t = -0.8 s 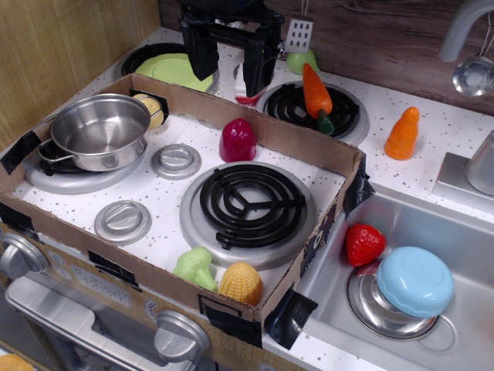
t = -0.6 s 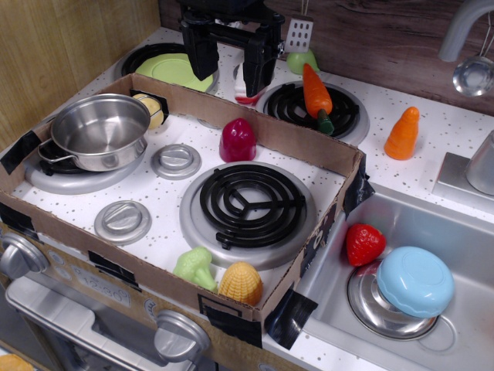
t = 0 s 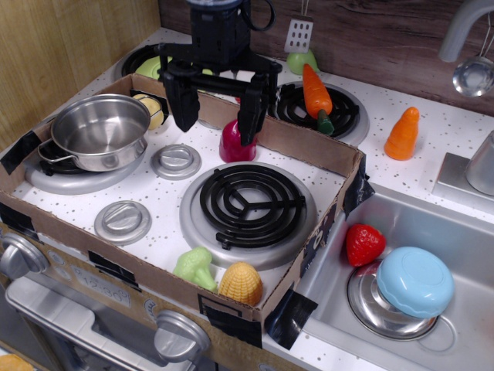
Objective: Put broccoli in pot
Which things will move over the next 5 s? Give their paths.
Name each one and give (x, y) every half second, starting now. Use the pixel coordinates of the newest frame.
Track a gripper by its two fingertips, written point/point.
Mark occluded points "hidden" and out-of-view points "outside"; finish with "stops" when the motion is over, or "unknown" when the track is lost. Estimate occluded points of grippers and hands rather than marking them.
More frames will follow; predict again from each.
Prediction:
green toy broccoli: (195, 269) (195, 269) (195, 269) (195, 269) (195, 269) (195, 269) (195, 269) (187, 267) (181, 266) (173, 240) (171, 154)
black robot gripper: (185, 131)/(245, 145) (158, 170)/(227, 185) (149, 187)/(212, 209) (136, 216)/(199, 241) (127, 243)/(191, 268) (131, 239)/(191, 268) (137, 243)/(197, 272) (147, 249)/(202, 274) (156, 257)/(198, 277) (157, 232)/(194, 250) (157, 144)/(193, 163)

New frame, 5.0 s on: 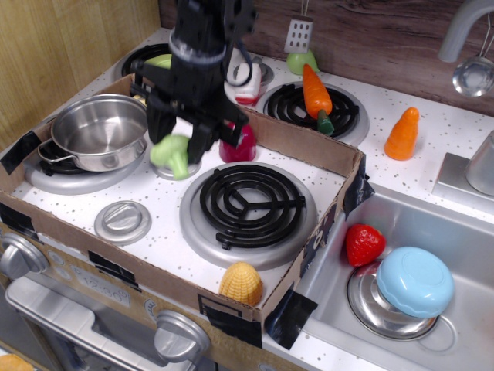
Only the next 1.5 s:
green toy broccoli: (171, 154) (131, 116) (88, 92) (111, 121)
black robot gripper: (157, 144)/(193, 163) (116, 106)/(152, 124) (76, 83)/(108, 101) (65, 65)/(107, 89)

